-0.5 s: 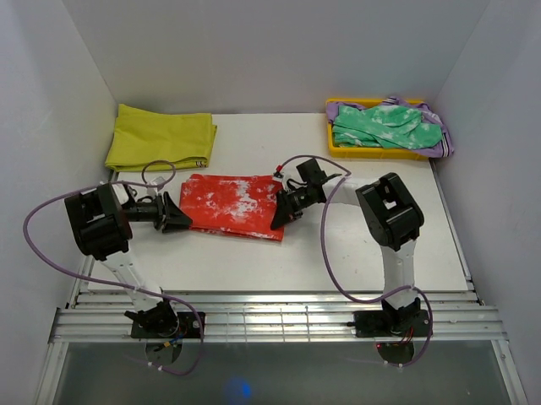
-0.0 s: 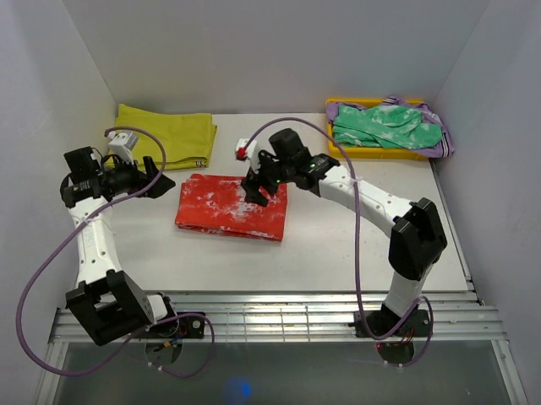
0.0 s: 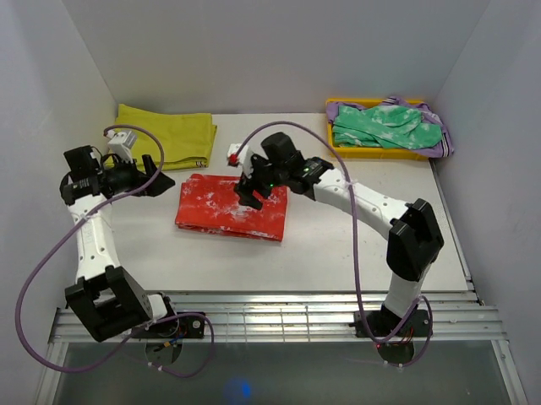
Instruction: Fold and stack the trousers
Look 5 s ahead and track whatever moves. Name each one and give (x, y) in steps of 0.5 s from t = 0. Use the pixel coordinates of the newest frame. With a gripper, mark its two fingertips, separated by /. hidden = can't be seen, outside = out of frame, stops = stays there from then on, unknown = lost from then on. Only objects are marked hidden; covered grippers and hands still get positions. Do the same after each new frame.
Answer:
red and white trousers: (232, 207) (234, 205) (236, 203) (247, 203) (249, 207) (249, 206) (251, 205) (253, 204) (254, 169) (239, 125) (213, 101)
robot's left gripper: (154, 179)/(173, 181) (138, 192)/(153, 183) (146, 209)/(158, 197) (178, 221)/(186, 203) (194, 216)/(201, 195) (210, 219)/(216, 199) (212, 213)/(217, 197) (216, 200)/(217, 196) (232, 146)/(235, 144) (225, 106)/(229, 105) (190, 84)/(193, 83)
robot's right gripper: (240, 202)/(248, 180) (210, 235)/(212, 213) (213, 220)/(214, 219) (226, 209)/(226, 206) (224, 216)/(225, 214) (219, 212)/(219, 209) (214, 211)/(215, 209) (216, 216)/(222, 204) (292, 176)/(309, 159) (302, 187)/(318, 171) (302, 188)/(318, 171)

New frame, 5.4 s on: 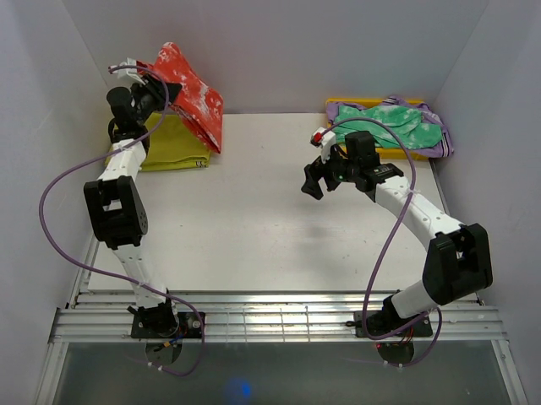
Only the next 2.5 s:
red and white trousers: (188, 96) (180, 114) (174, 129) (169, 135) stops
robot's left gripper: (176, 85)/(180, 84) (154, 105)/(157, 103) (142, 129)/(145, 127) (122, 141)/(136, 131) (98, 134)/(122, 126) (165, 168)/(189, 171)
robot's right gripper: (302, 188)/(318, 172) (303, 192)/(318, 175) (303, 195)/(318, 179) (304, 191)/(319, 174) (311, 191)/(326, 173) (349, 214)/(369, 201)

